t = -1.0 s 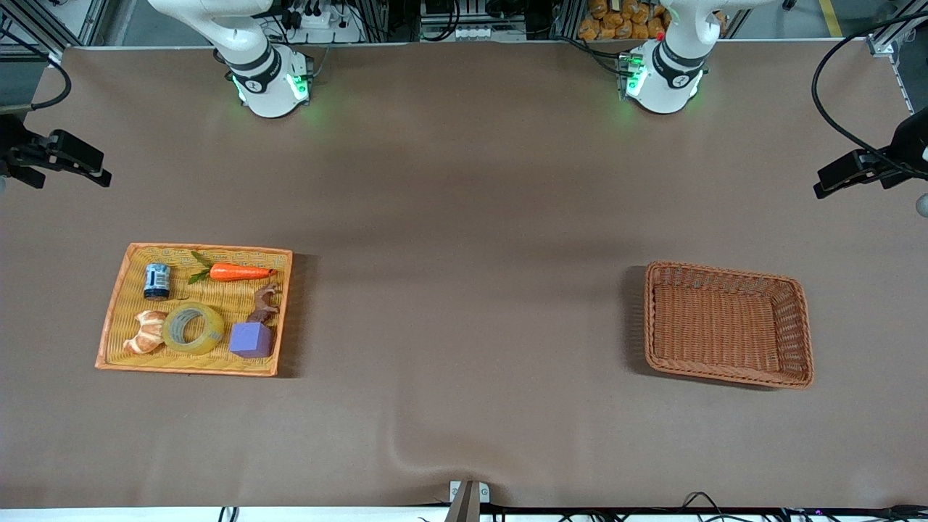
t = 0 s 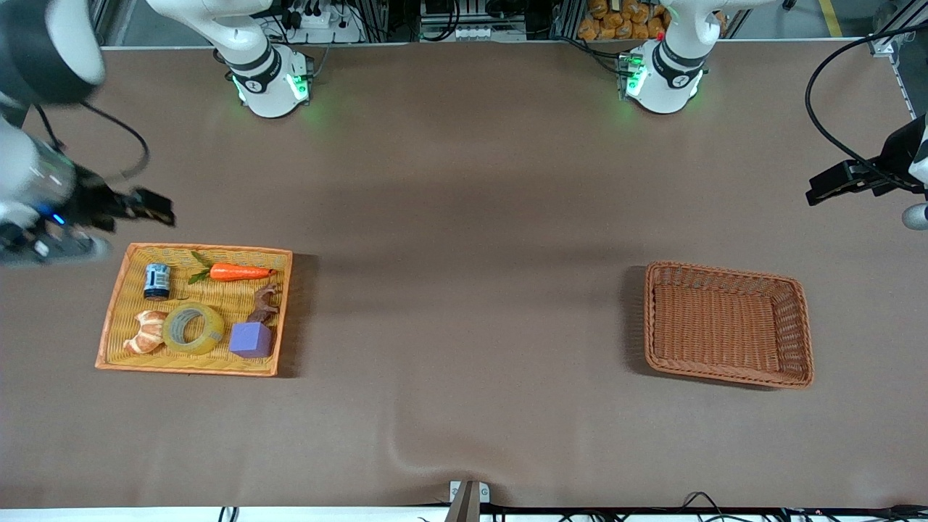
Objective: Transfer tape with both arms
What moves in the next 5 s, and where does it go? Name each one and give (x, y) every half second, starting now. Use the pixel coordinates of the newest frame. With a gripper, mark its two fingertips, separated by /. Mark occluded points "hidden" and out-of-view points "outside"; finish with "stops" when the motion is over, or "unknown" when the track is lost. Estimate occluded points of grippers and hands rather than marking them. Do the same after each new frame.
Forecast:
yellow tape roll: (193, 329) (193, 329) (193, 329) (193, 329) (213, 329) (241, 328) (269, 328) (436, 297) (473, 285) stops
robot's left gripper: (811, 201)/(870, 191) (801, 216)/(859, 207) (796, 222)/(853, 214) (784, 228)/(841, 221) (778, 228)/(835, 222) (780, 228)/(837, 222) (782, 229)/(839, 222) (782, 230)/(839, 222) (783, 230)/(840, 223) (736, 249)/(791, 245) (562, 278)/(608, 271)
robot's right gripper: (121, 230)/(175, 224) (173, 299)/(218, 290) (180, 322)/(219, 312) (188, 321)/(224, 307) (204, 316)/(216, 310) (197, 321)/(207, 315) (269, 303)/(278, 295) (452, 276)/(455, 266) (451, 299)/(461, 270) (363, 339)/(388, 301) (277, 355)/(312, 321)

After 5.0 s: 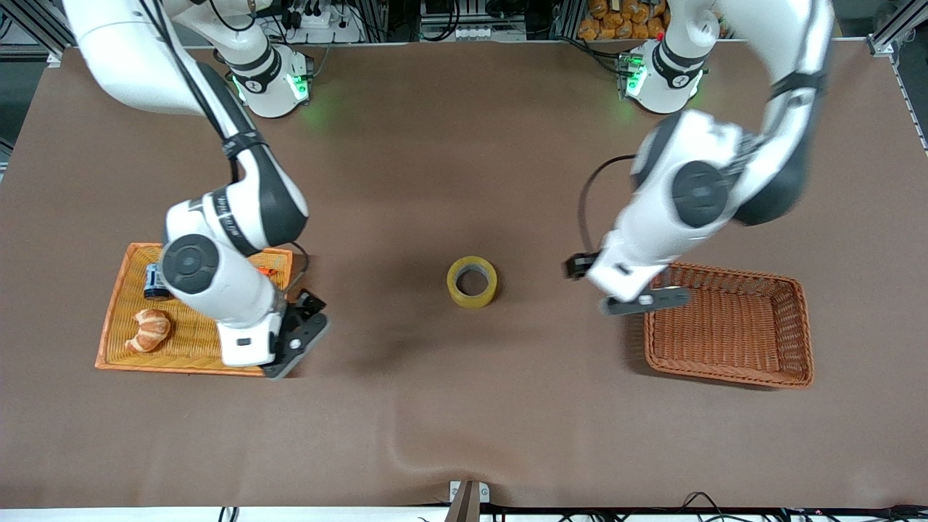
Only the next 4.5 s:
yellow tape roll: (471, 281) (471, 281) (471, 281) (501, 293) (601, 312) (709, 318) (707, 320) (716, 319) stops
robot's left gripper: (575, 276)/(622, 269) (480, 276)/(518, 267) (472, 276)/(505, 269) (499, 290)/(507, 288) (634, 312)/(645, 310) (730, 318)/(741, 317) (727, 320)/(746, 318) (762, 331)/(812, 327) (801, 260)/(862, 255) (802, 214)/(864, 212)
robot's right gripper: (282, 356)/(316, 321) (212, 326)/(257, 299) (204, 303)/(247, 279) (185, 299)/(229, 278) (170, 327)/(215, 309) (131, 282)/(185, 270) (69, 203)/(128, 199) (23, 162)/(82, 163) (25, 160)/(85, 162) (35, 161)/(96, 161)

